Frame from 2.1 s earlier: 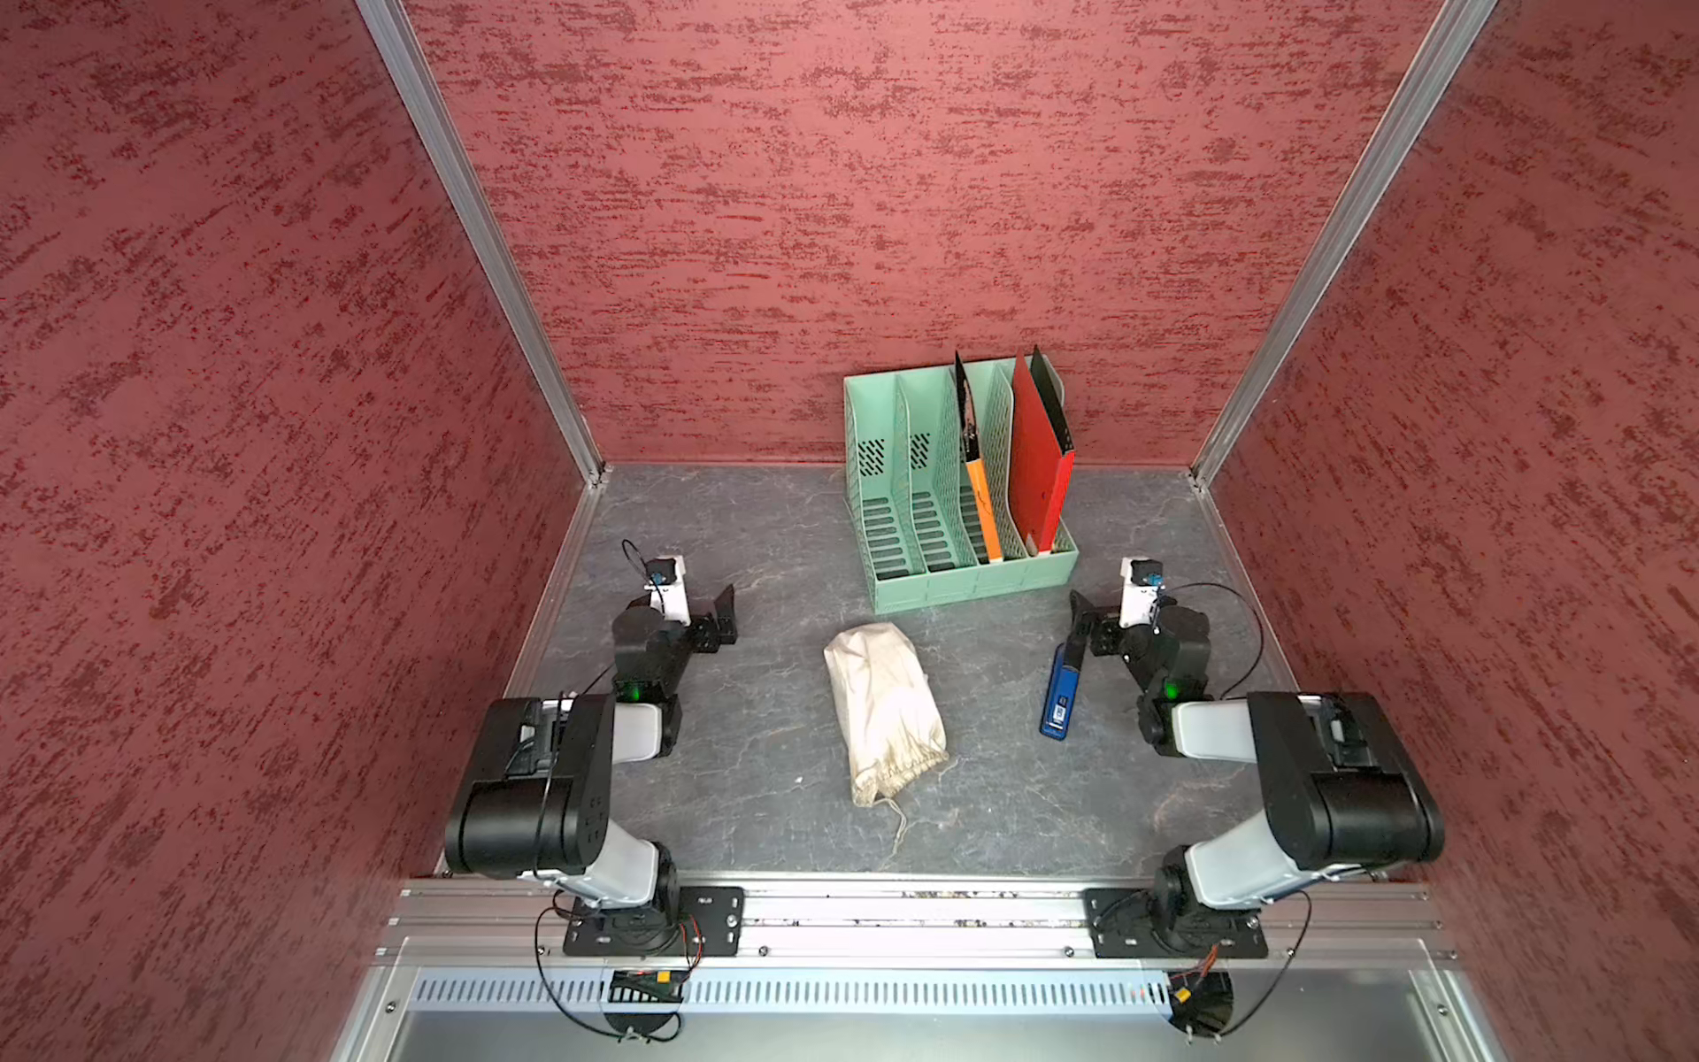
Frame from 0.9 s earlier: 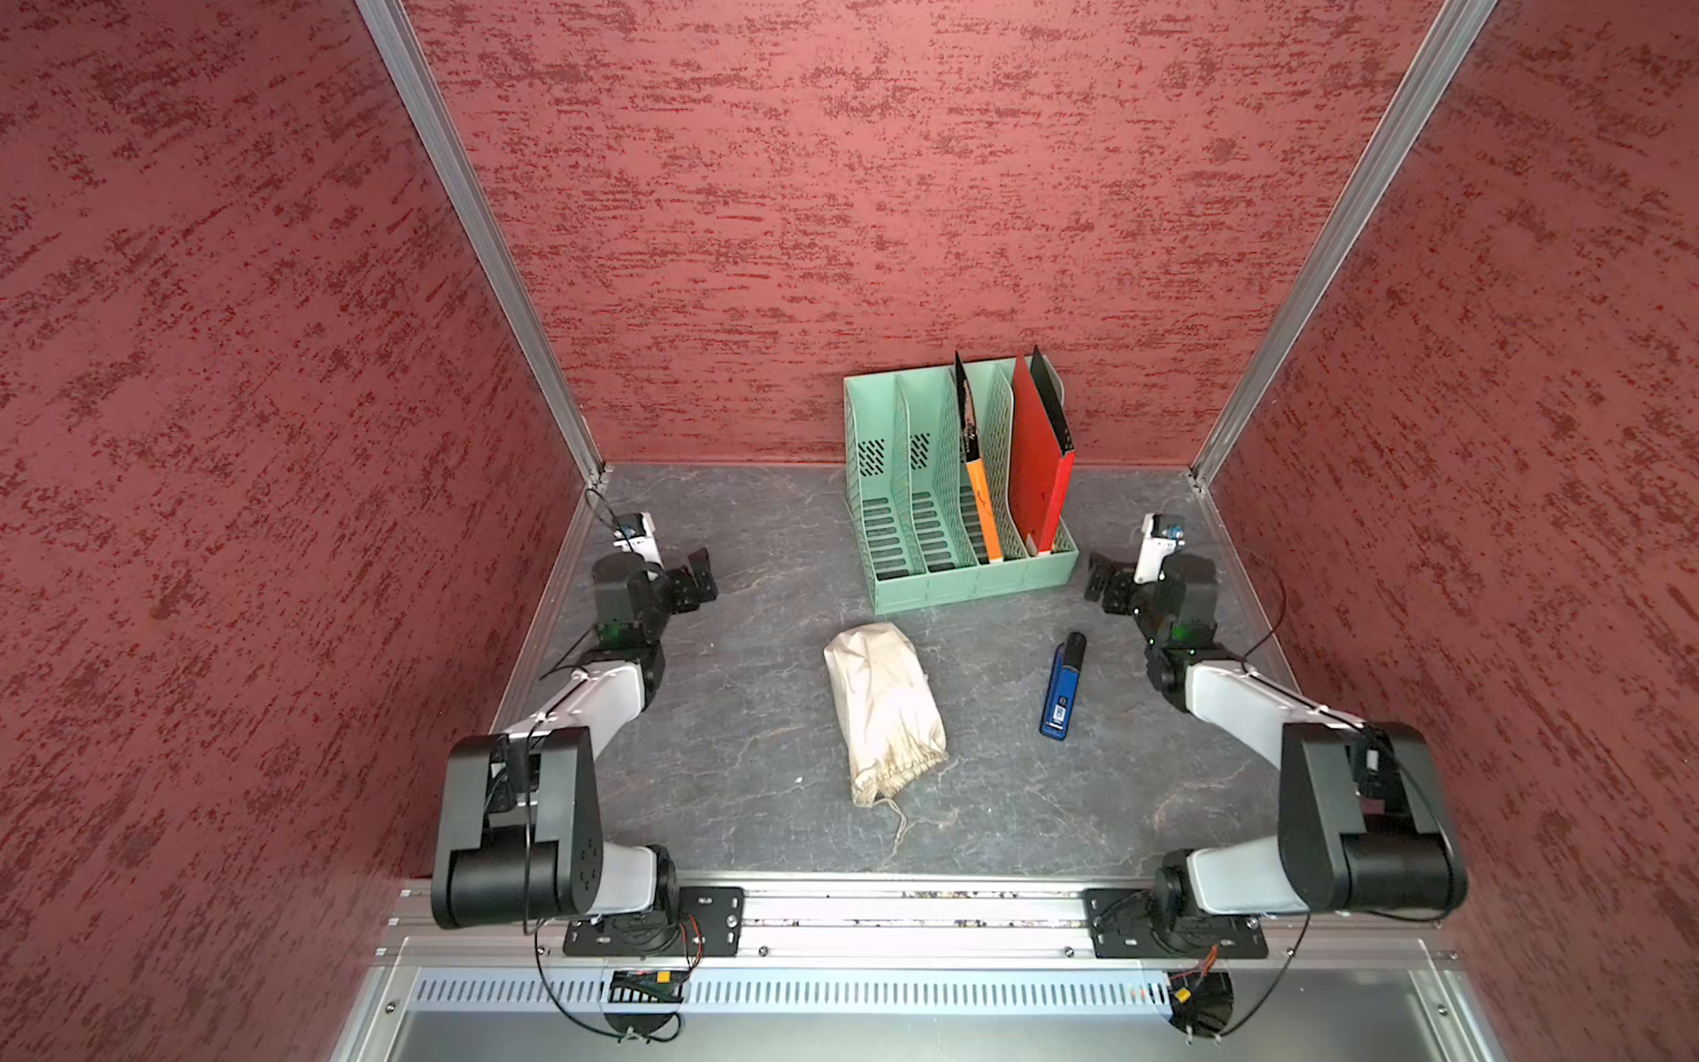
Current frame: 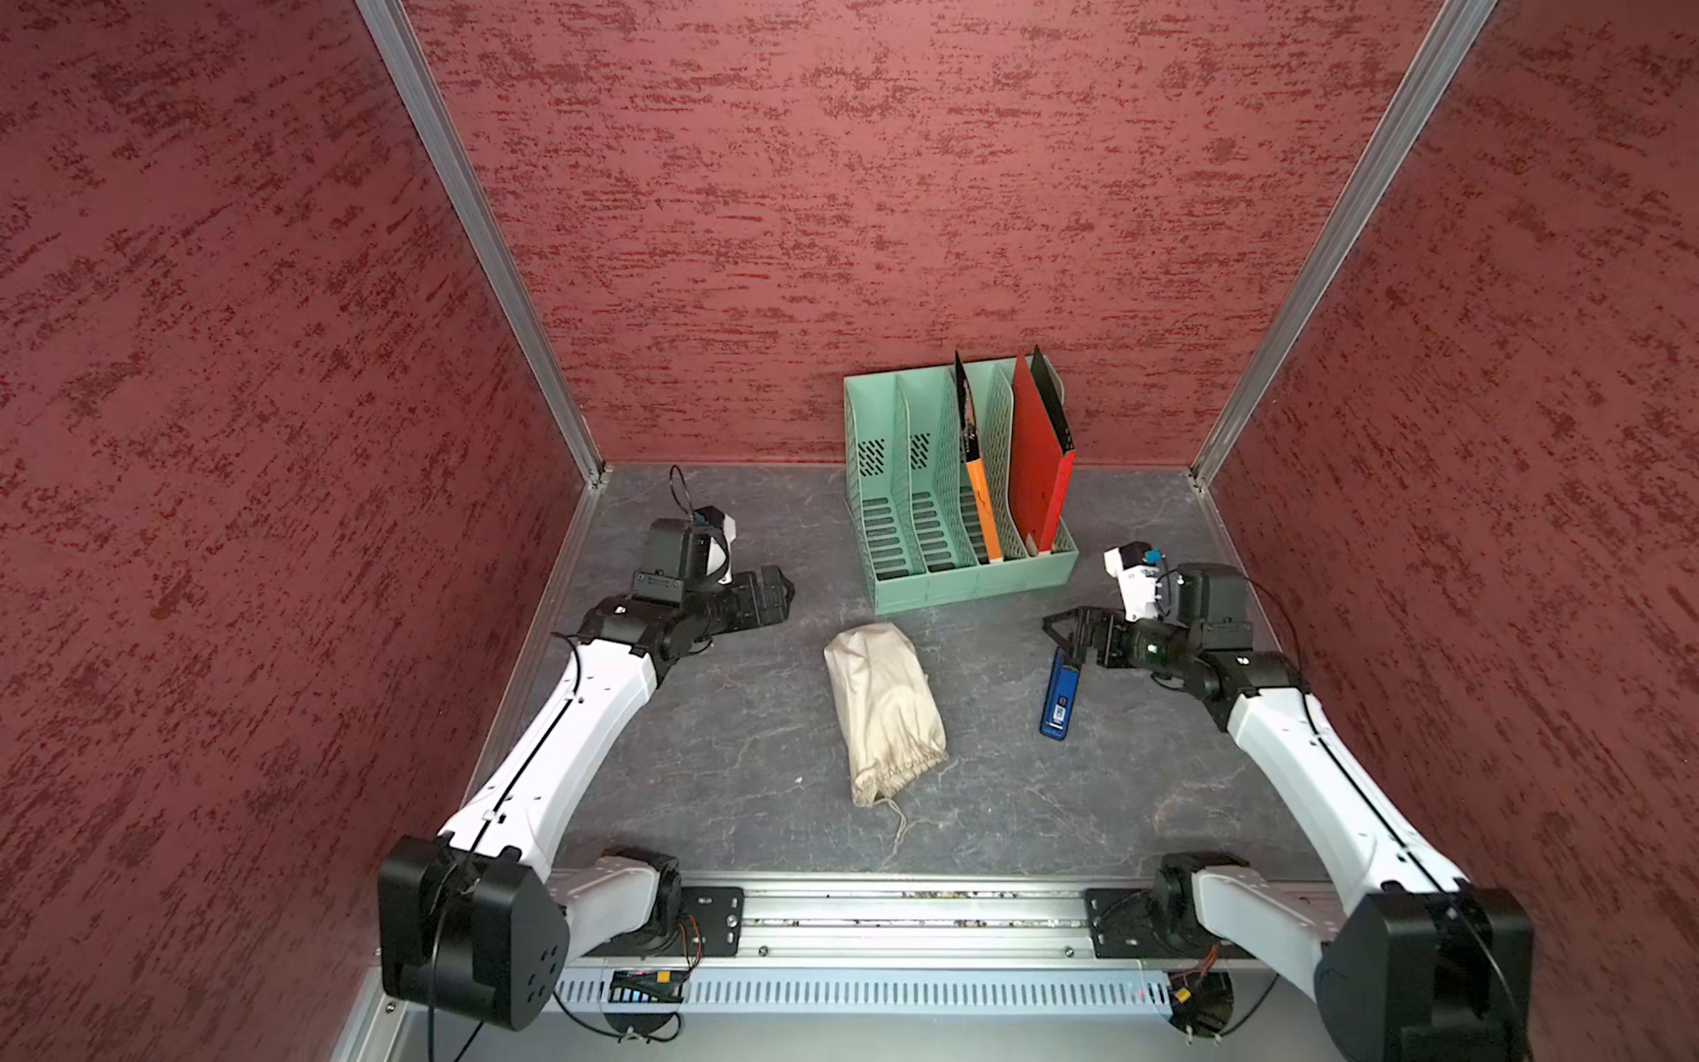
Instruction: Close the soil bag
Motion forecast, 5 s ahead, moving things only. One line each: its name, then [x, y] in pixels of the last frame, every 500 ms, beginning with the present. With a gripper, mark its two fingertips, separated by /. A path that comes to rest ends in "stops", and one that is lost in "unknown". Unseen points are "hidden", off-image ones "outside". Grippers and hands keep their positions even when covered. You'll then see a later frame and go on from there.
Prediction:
robot's left gripper: [731, 601]/[791, 590] [765, 617]/[825, 610] [785, 630]/[847, 629] [782, 617]/[842, 614] [782, 619]/[839, 613] [776, 618]/[834, 613] [771, 621]/[830, 614] [771, 625]/[830, 617] [765, 635]/[825, 627] stops
robot's right gripper: [1041, 624]/[1085, 625] [1010, 693]/[1044, 668] [966, 753]/[993, 711] [937, 774]/[966, 726] [912, 778]/[943, 728] [900, 757]/[932, 709] [910, 742]/[937, 705] [911, 748]/[933, 716] [903, 771]/[927, 735] [903, 740]/[916, 723] [887, 678]/[889, 676]

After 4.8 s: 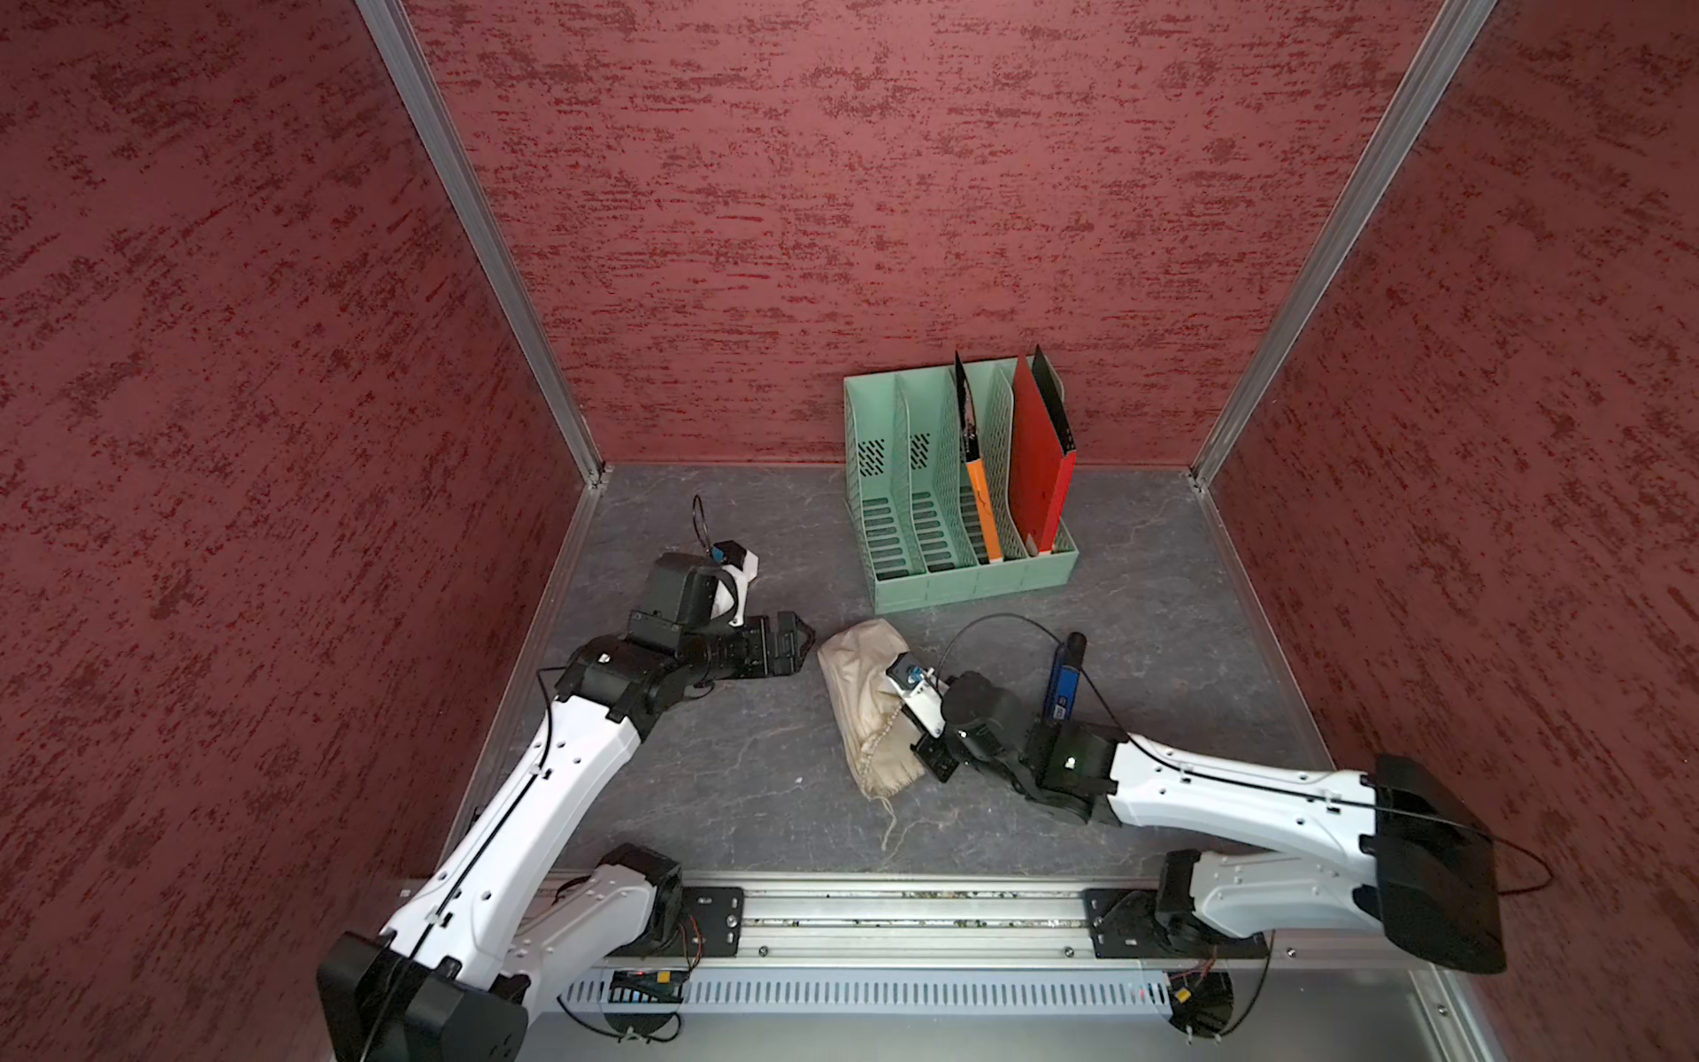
robot's left gripper: [752, 641]/[814, 637] [785, 640]/[848, 658] [814, 658]/[873, 687] [830, 654]/[885, 681] [839, 659]/[892, 686] [852, 661]/[878, 674] [868, 654]/[869, 655] [873, 642]/[875, 643] [872, 641]/[875, 642] [882, 643]/[884, 644] [853, 640]/[904, 655]
robot's right gripper: [900, 708]/[902, 706] [883, 679]/[885, 678] [882, 676]/[883, 674] [884, 674]/[885, 672] [877, 673]/[878, 671] [878, 669]/[879, 667] [875, 678]/[894, 653] [888, 690]/[911, 666] [911, 692]/[912, 691] [912, 657]/[914, 656] [905, 667]/[906, 665]

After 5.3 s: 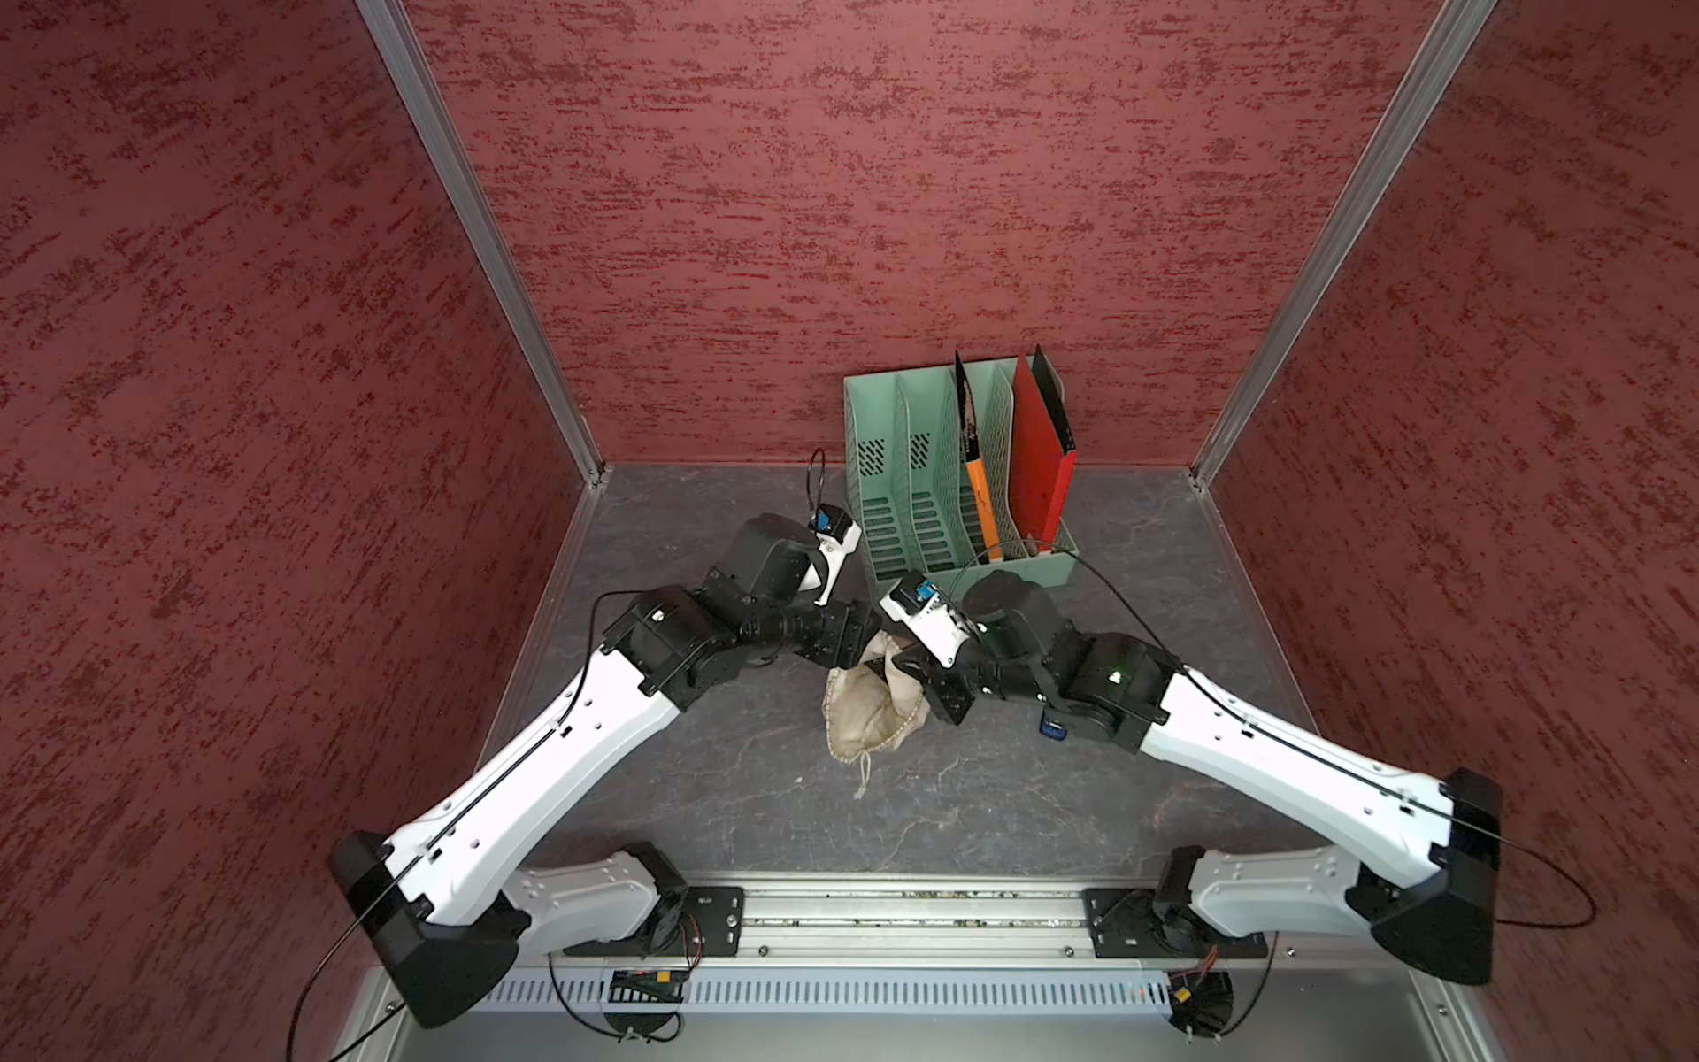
beige drawstring soil bag: [873, 701] [875, 700] [876, 698] [879, 690] [878, 686] [891, 676] [910, 693] [917, 708] [905, 713] [895, 716] [890, 720]
robot's left gripper: [832, 605]/[879, 624] [845, 610]/[881, 651] [867, 600]/[886, 633] [889, 618]/[889, 619] [891, 613]/[892, 614] [884, 599]/[885, 600] [881, 615]/[883, 616] [878, 639]/[880, 639] [863, 624]/[887, 637] [829, 596]/[866, 627] [845, 608]/[878, 646]
robot's right gripper: [896, 662]/[897, 660] [895, 664]/[896, 662] [895, 663]/[896, 662] [899, 671]/[924, 650] [909, 695]/[940, 681] [961, 681]/[962, 679] [985, 648]/[987, 647] [987, 657]/[988, 656] [965, 665]/[966, 663] [940, 655]/[941, 653] [917, 649]/[918, 647]

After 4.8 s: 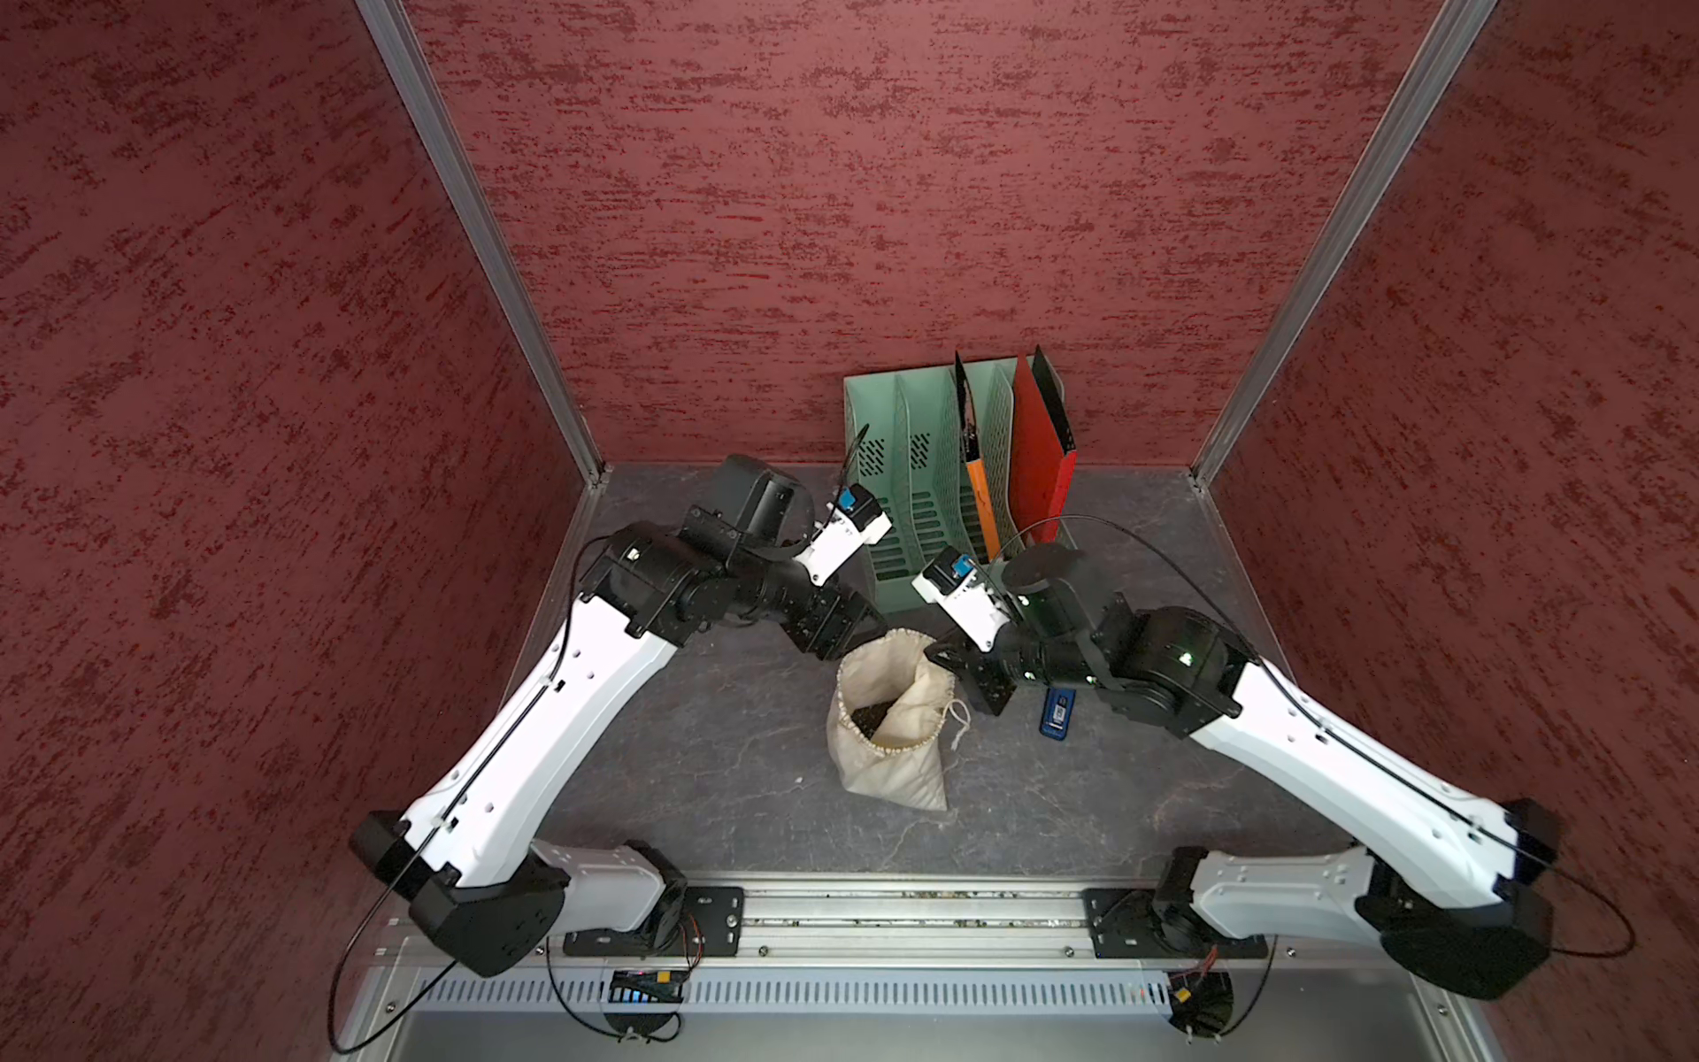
beige drawstring soil bag: [892, 720] [887, 720] [884, 717] [884, 714] [884, 712] [887, 704] [889, 669] stops
robot's left gripper: [851, 593]/[885, 629] [849, 618]/[880, 654] [843, 616]/[868, 643] [860, 627]/[861, 628] [861, 626]/[861, 626] [855, 618]/[855, 619] stops
robot's right gripper: [928, 653]/[929, 652] [911, 647]/[912, 645] [914, 644]/[915, 642] [915, 650]/[932, 624] [930, 681]/[954, 648] [932, 653]/[933, 652] [946, 631]/[947, 630] [945, 631]/[947, 629] [941, 628]/[959, 608] [968, 688]/[988, 654] [947, 666]/[966, 637]

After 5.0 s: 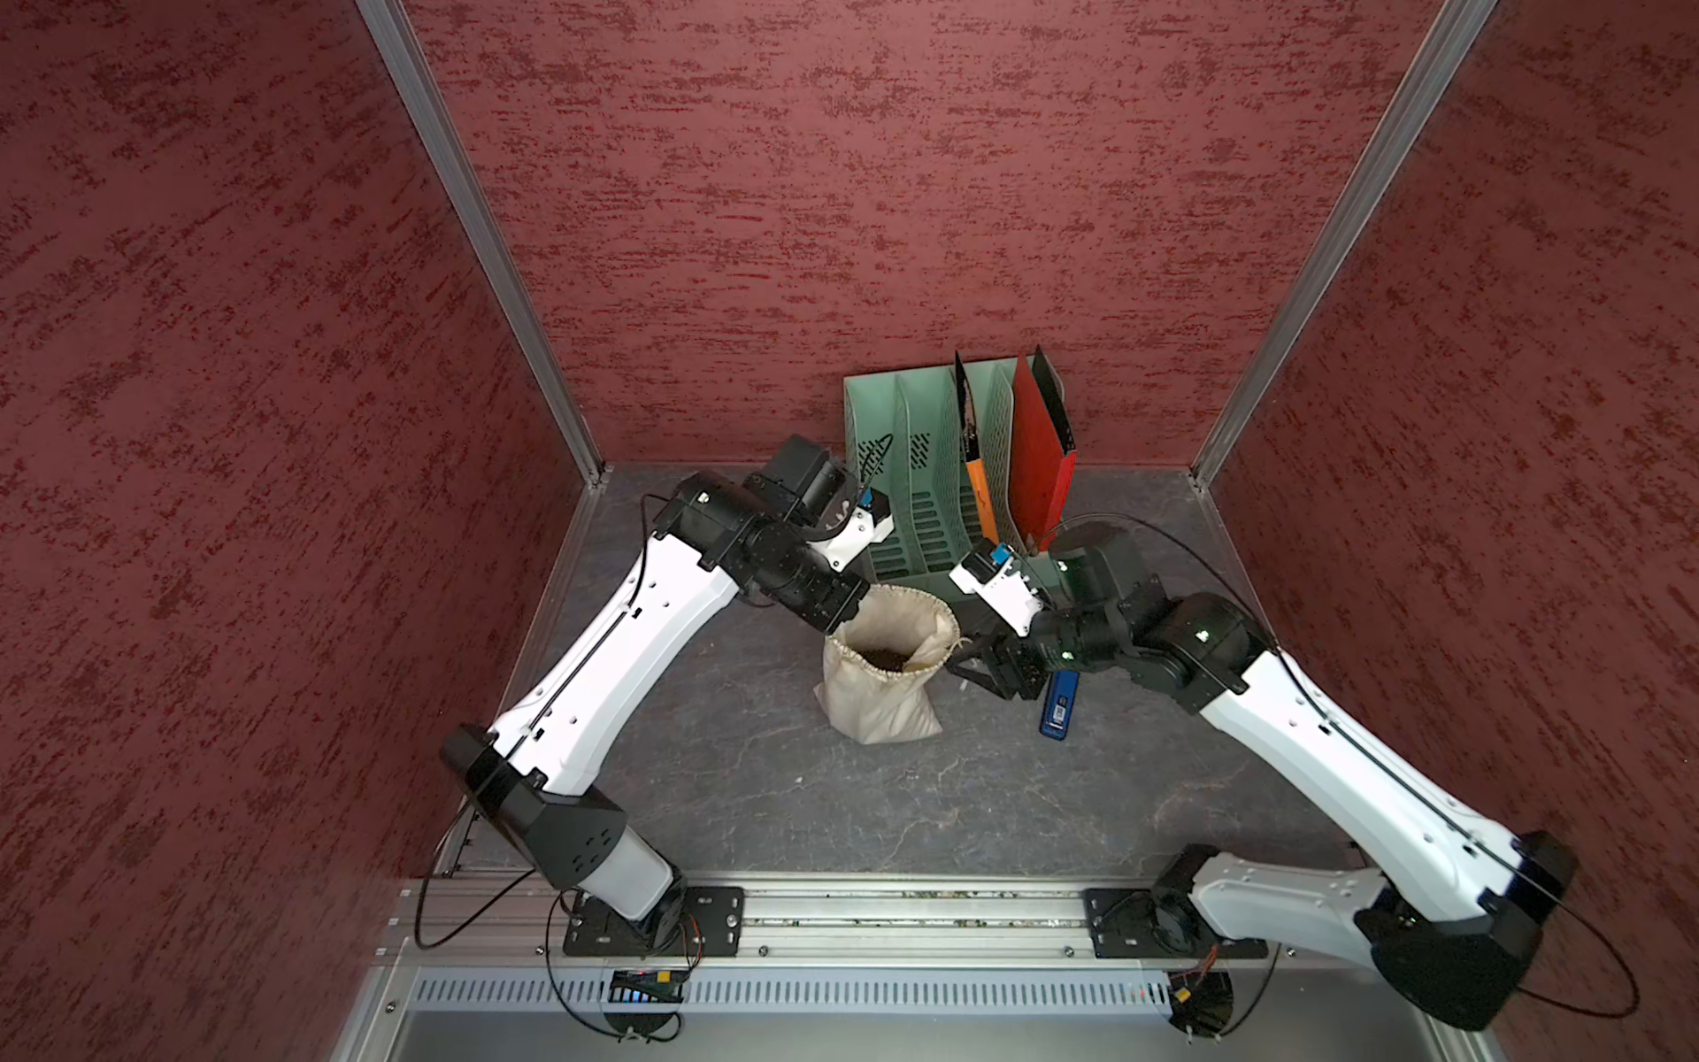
beige drawstring soil bag: [887, 666] [887, 666] [907, 662] [917, 657] [923, 654] [922, 653] [936, 651] [930, 642] stops
robot's left gripper: [853, 613]/[854, 614] [852, 614]/[852, 615] [854, 603]/[855, 603] [869, 601]/[870, 601] [866, 592]/[884, 597] [870, 594]/[871, 594] [878, 588]/[880, 588] [889, 579]/[889, 579] [895, 575]/[896, 575] stops
robot's right gripper: [947, 666]/[966, 637] [963, 659]/[966, 655] [1017, 615]/[1019, 613] [1017, 591]/[1019, 589] [1010, 584]/[1011, 582] [1011, 581]/[1013, 579] [1016, 566]/[1018, 563] [1018, 559]/[1019, 557] [1010, 553]/[1012, 550] stops

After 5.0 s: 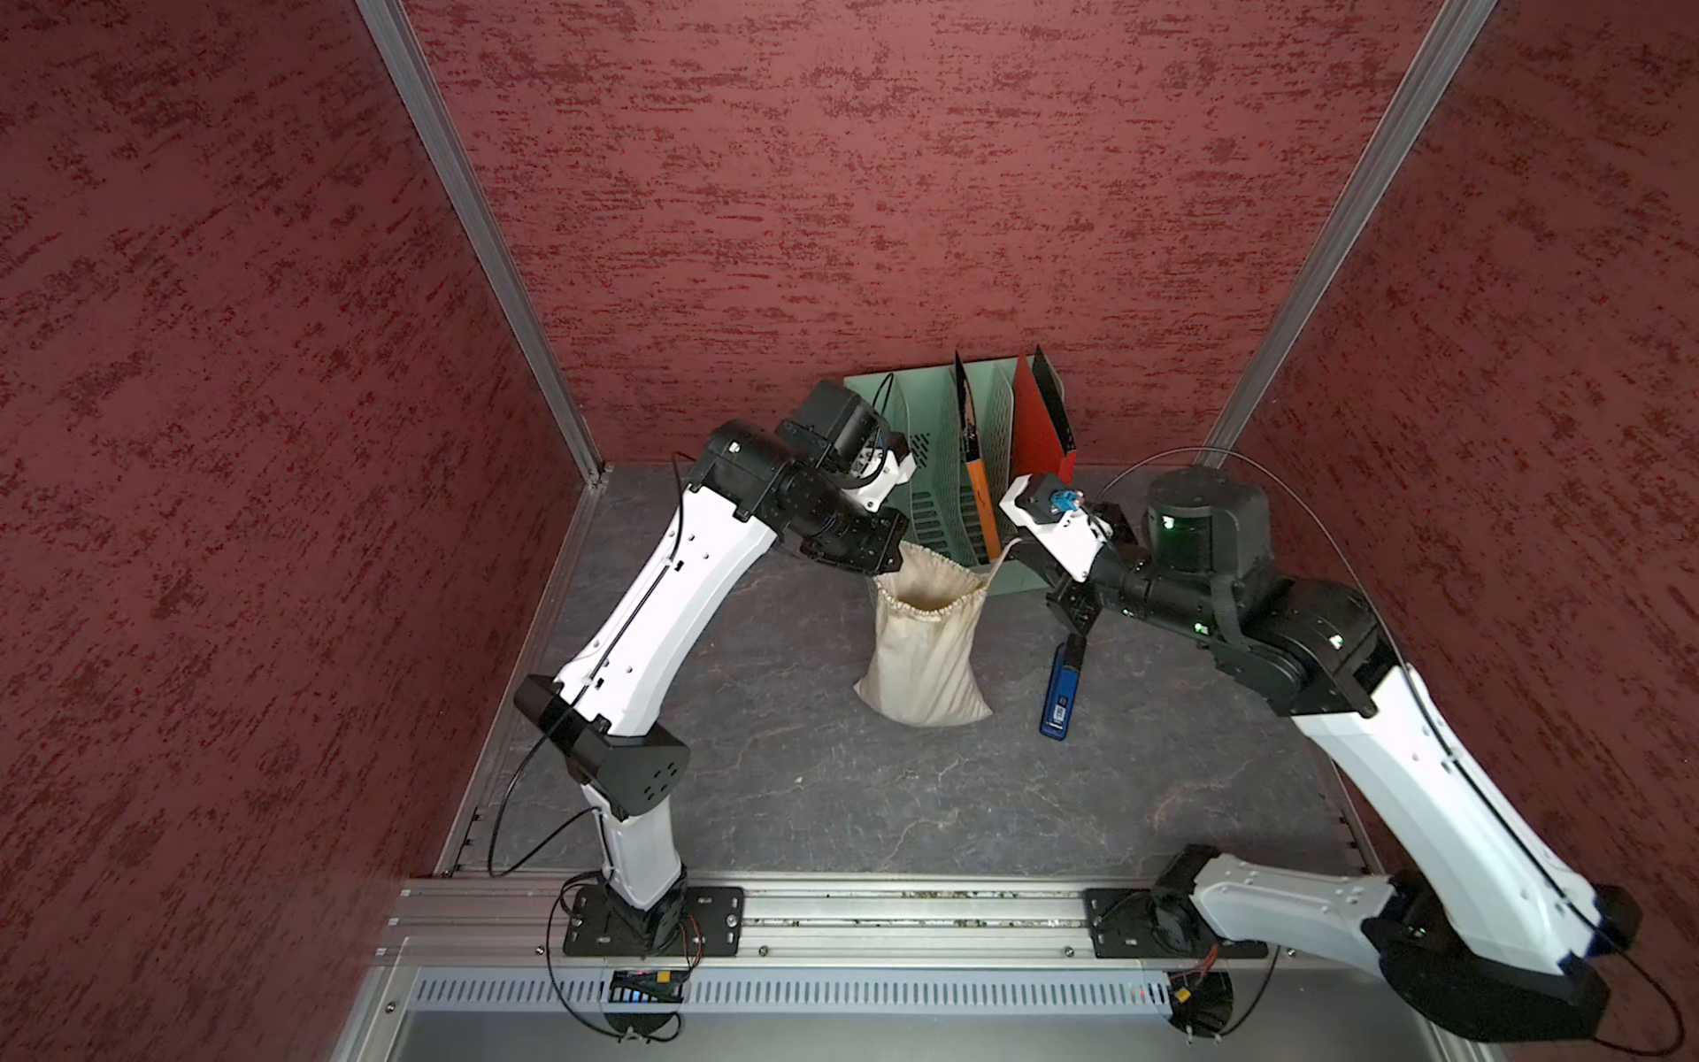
robot's left gripper: [898, 565]/[899, 566] [905, 584]/[906, 585] [881, 558]/[925, 580] [927, 507]/[965, 561] [965, 519]/[987, 572] [989, 530]/[999, 569] [1001, 551]/[1009, 579] [1014, 568]/[1017, 578] stops

